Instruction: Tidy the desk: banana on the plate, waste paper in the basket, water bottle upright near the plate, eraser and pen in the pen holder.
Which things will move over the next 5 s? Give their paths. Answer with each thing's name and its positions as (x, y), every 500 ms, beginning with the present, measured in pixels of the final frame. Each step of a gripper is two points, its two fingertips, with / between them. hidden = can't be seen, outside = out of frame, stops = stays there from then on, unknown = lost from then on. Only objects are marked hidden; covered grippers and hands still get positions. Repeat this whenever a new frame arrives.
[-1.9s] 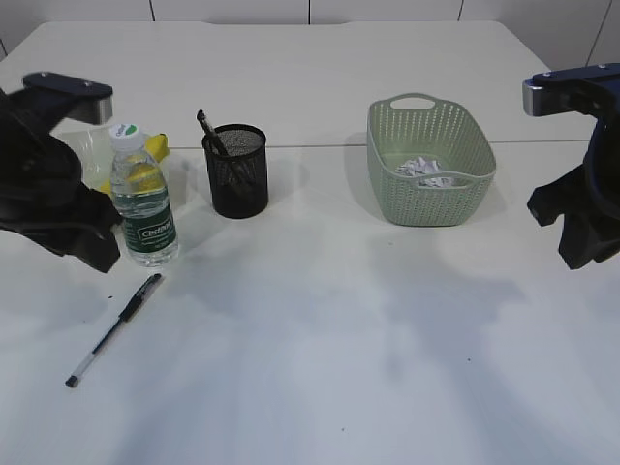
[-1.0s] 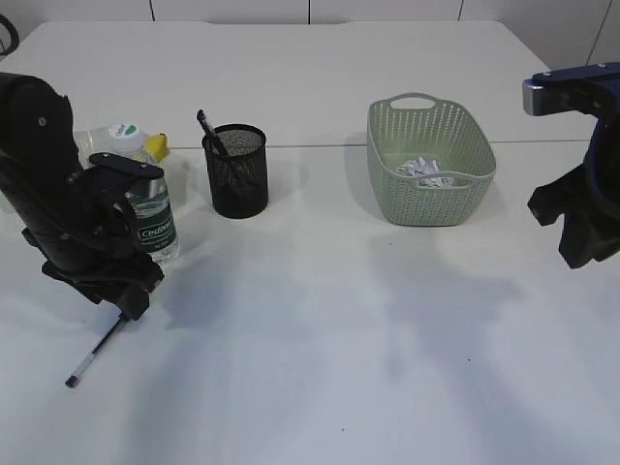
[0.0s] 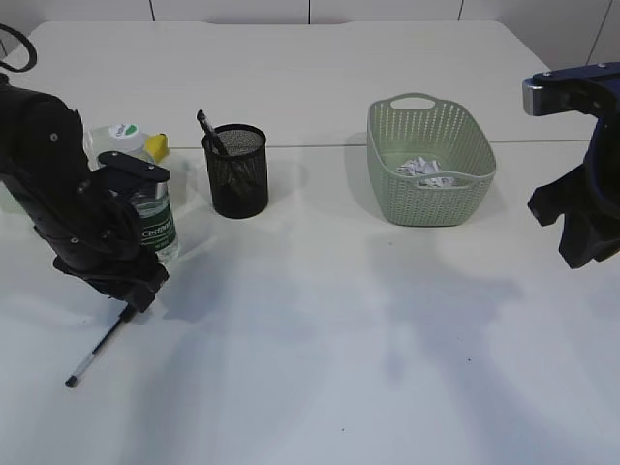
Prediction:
black and clear pen: (114, 330) (114, 330) (116, 330) (127, 312) (150, 269) (172, 227) (200, 154) (230, 110) (261, 87) (259, 86) (254, 87)
robot's left gripper: (116, 289)/(145, 302) (118, 311)/(147, 323) (121, 311)/(150, 323) (135, 318)/(138, 319) (136, 319)/(139, 320) (165, 233)/(169, 234) (209, 125)/(213, 125) (219, 88)/(223, 88) (263, 71)/(267, 71) (262, 71)/(266, 71) (253, 68)/(256, 68)

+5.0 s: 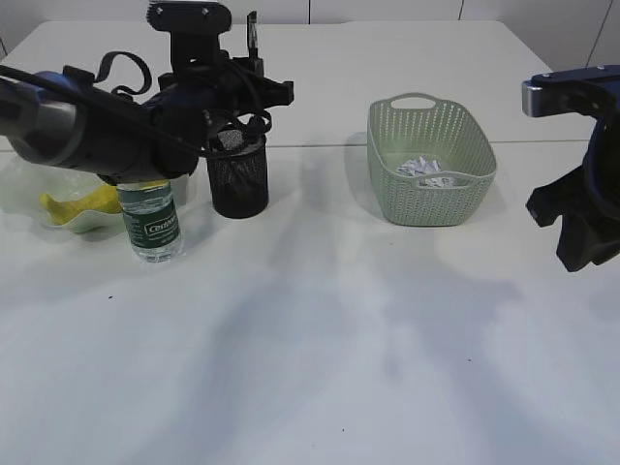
black and clear pen: (254, 87) (254, 99) (254, 112) (251, 126) (237, 149) (229, 162) stops
robot's left gripper: (253, 70)/(256, 70) (252, 74)/(255, 74) (254, 90)/(257, 91) (250, 103)/(253, 103) (246, 106)/(257, 106) (244, 105)/(259, 105) (247, 88)/(263, 89) (253, 73)/(269, 76) (133, 105)/(150, 103) outside outside
robot's right gripper: (572, 262)/(592, 257) (572, 262)/(591, 258) (572, 262)/(591, 258) (571, 262)/(591, 258) (571, 262)/(591, 258) (572, 262)/(591, 258) (572, 260)/(591, 255) (582, 266)/(601, 261) (562, 261)/(580, 256) (530, 226)/(548, 222) (536, 228)/(554, 224)

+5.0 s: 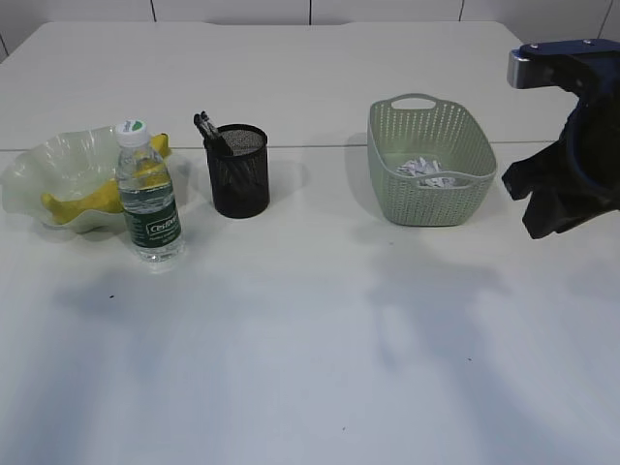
robot's right gripper: (536, 228)/(554, 224) (583, 218)/(602, 215) outside outside stops

